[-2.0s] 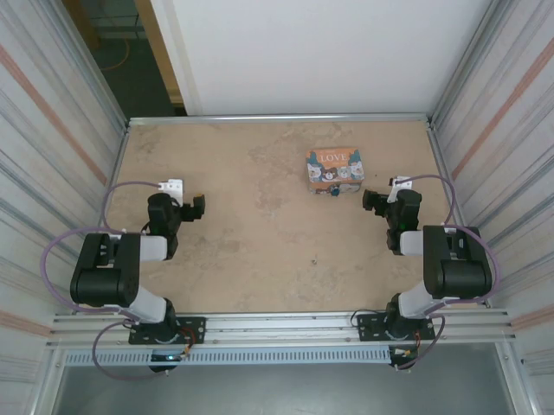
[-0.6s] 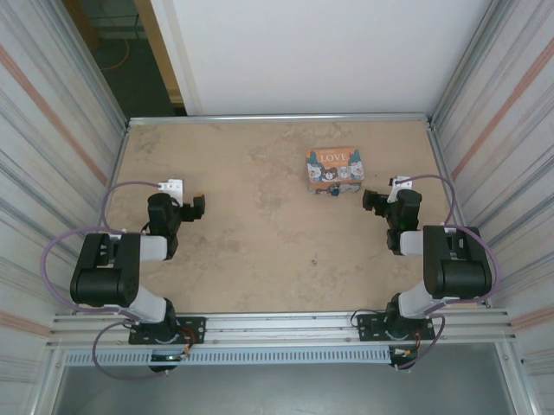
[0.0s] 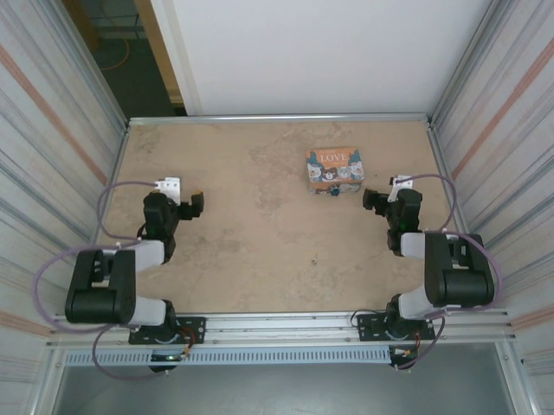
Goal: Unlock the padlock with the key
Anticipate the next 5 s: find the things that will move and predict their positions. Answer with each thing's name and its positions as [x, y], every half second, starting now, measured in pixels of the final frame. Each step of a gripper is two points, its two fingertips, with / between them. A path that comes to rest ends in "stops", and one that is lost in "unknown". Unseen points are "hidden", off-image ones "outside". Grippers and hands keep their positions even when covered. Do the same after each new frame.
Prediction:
orange LOVE box: [335, 170] [335, 170] [335, 170] [335, 170] [335, 170] [334, 172] [322, 181] [305, 193] [297, 200] stops
small blue padlock: [335, 191] [335, 191] [335, 191] [335, 191] [335, 191] [333, 193] [318, 202] [299, 214] [291, 221] stops
robot's left gripper: [167, 190]/[197, 192] [173, 173]/[201, 170] [244, 172]/[266, 169] [283, 173]/[303, 168] [304, 174]/[321, 169] [308, 174]/[322, 170] [296, 179]/[310, 174] [278, 189]/[294, 184] [270, 195]/[286, 189] [264, 193]/[282, 187] [243, 196]/[262, 192]
robot's right gripper: [371, 189]/[400, 192] [372, 175]/[400, 180] [357, 163]/[377, 174] [349, 163]/[366, 174] [344, 163]/[360, 172] [344, 166]/[359, 174] [330, 182]/[346, 188] [308, 201]/[327, 205] [299, 209]/[319, 212] [301, 208]/[326, 211] [313, 229]/[337, 229]

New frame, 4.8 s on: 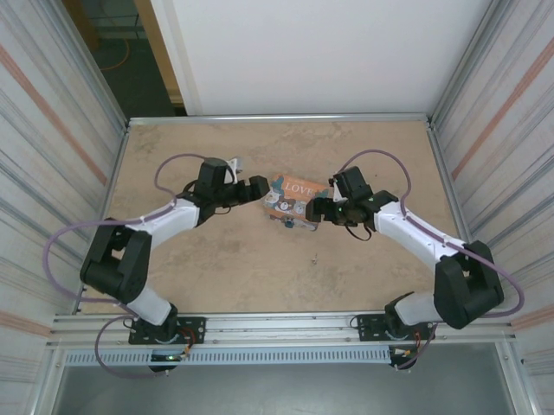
small silver key: [314, 259] [314, 259] [314, 259] hidden hidden hidden hidden hidden [298, 200] [291, 195] [289, 194]
robot's left gripper: [251, 193]/[269, 187] [228, 208]/[249, 203] [219, 209]/[241, 203] [218, 210]/[240, 204] [217, 210]/[239, 204] [217, 210]/[239, 204] [215, 208]/[237, 202] [226, 195]/[244, 189] [253, 186]/[264, 183] [277, 188]/[285, 187] [287, 187]/[291, 187]
robot's right gripper: [310, 213]/[334, 216] [309, 254]/[331, 250] [307, 259]/[321, 256] [310, 260]/[319, 258] [311, 261]/[317, 259] [314, 260]/[315, 260] [315, 255]/[315, 255] [307, 228]/[308, 228] [301, 201]/[301, 201] [293, 197]/[293, 197] [292, 195]/[293, 195]

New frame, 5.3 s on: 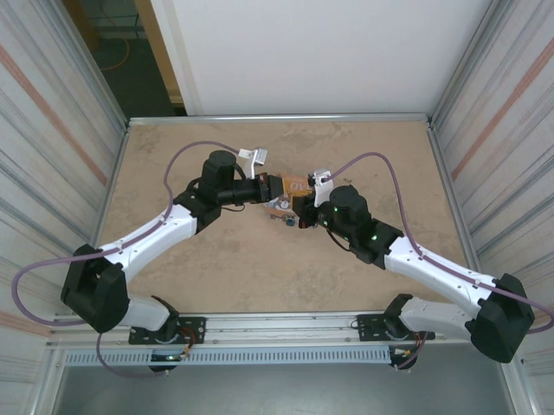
robot's left gripper: [289, 187]/[289, 187] [286, 182]/[286, 182] [283, 180]/[283, 180] [283, 181]/[284, 181] [283, 182]/[283, 182] [283, 180]/[284, 180] [280, 179]/[285, 181] [257, 179]/[271, 183] [252, 203]/[268, 204] [262, 210]/[277, 209] [268, 215]/[282, 214]
robot's right gripper: [292, 195]/[293, 195] [297, 192]/[309, 187] [295, 192]/[306, 185] [284, 194]/[291, 190] [284, 192]/[288, 189] [283, 190]/[284, 189] [286, 191]/[286, 191] [302, 188]/[302, 188] [312, 199]/[313, 200] [314, 204]/[314, 204] [311, 204]/[312, 204]

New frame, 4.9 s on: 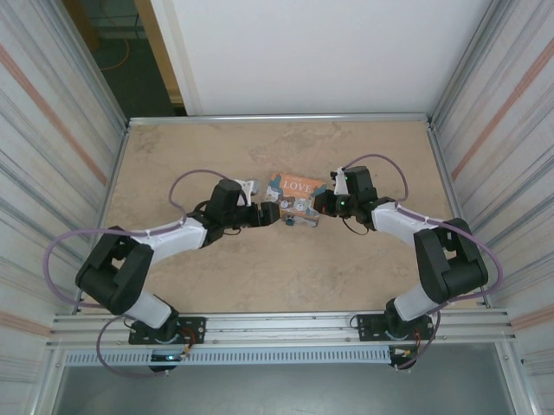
small blue padlock: [290, 221] [282, 221] [279, 222] [279, 222] hidden hidden hidden hidden hidden hidden hidden
robot's left gripper: [267, 214]/[281, 213] [268, 217]/[282, 215] [264, 217]/[277, 218] [265, 219]/[278, 221] [271, 223]/[283, 226] [274, 222]/[284, 225] [281, 221]/[291, 225] [282, 217]/[290, 221] [282, 216]/[290, 219] [285, 217]/[291, 219] [289, 221]/[294, 222]
robot's right gripper: [313, 203]/[313, 203] [302, 210]/[302, 210] [300, 203]/[300, 203] [299, 202]/[300, 202] [300, 203]/[300, 203] [299, 202]/[300, 202] [299, 203]/[299, 203] [299, 203]/[299, 203] [297, 203]/[298, 203] [298, 198]/[299, 198] [311, 215]/[312, 215]

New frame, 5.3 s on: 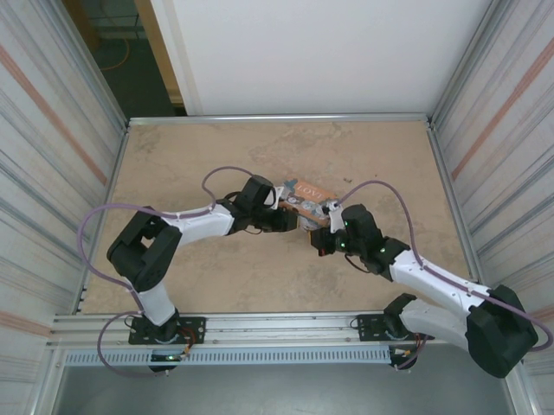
small blue padlock: [299, 222] [305, 220] [306, 217] [307, 217] [307, 216] [307, 216] [307, 216] [307, 216] [307, 216] [307, 214] [306, 212]
small silver key: [309, 230] [317, 239] [316, 238] [313, 232] [311, 228] [310, 227] [310, 225] [310, 224] [311, 223] [310, 221] [309, 218]
robot's right gripper: [309, 233]/[310, 233] [318, 244]/[318, 243] [315, 244]/[316, 244] [308, 237]/[309, 237] [310, 234]/[311, 234] [311, 233]/[312, 233] [310, 231]/[310, 231] [309, 230]/[309, 230] [310, 229]/[310, 229] [308, 227]/[309, 227] [308, 223]/[308, 223]

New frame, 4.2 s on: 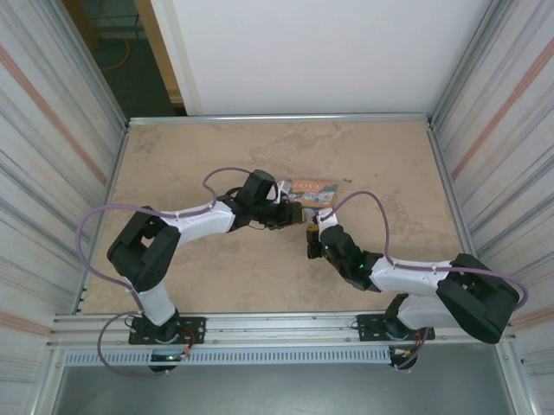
orange LOVE box: [309, 201] [307, 198] [305, 195] [303, 192] [300, 189] [297, 191] [296, 193] [297, 195] [296, 197] stops
small blue padlock: [307, 216] [307, 213] [306, 210] [304, 208] [302, 205] [300, 206] [299, 210] [299, 216] [293, 220] [288, 223] [287, 223]
small silver key: [311, 222] [310, 220] [309, 217] [307, 214] [305, 210] [302, 211] [301, 213] hidden [294, 227] stops
robot's left gripper: [300, 221]/[304, 220] [299, 219]/[303, 218] [298, 216]/[303, 214] [298, 215]/[302, 213] [296, 212]/[300, 210] [294, 212]/[298, 210] [293, 220]/[298, 218] [291, 226]/[300, 223] [278, 227]/[288, 222] [269, 231]/[278, 225] [271, 229]/[278, 222]
robot's right gripper: [310, 229]/[310, 228] [307, 226]/[308, 226] [307, 222]/[308, 222] [304, 221]/[305, 221] [300, 216]/[300, 215] [297, 215]/[298, 215] [298, 223]/[298, 223] [298, 227]/[298, 227] [296, 228]/[297, 228] [294, 232]/[295, 232] [292, 234]/[293, 234]

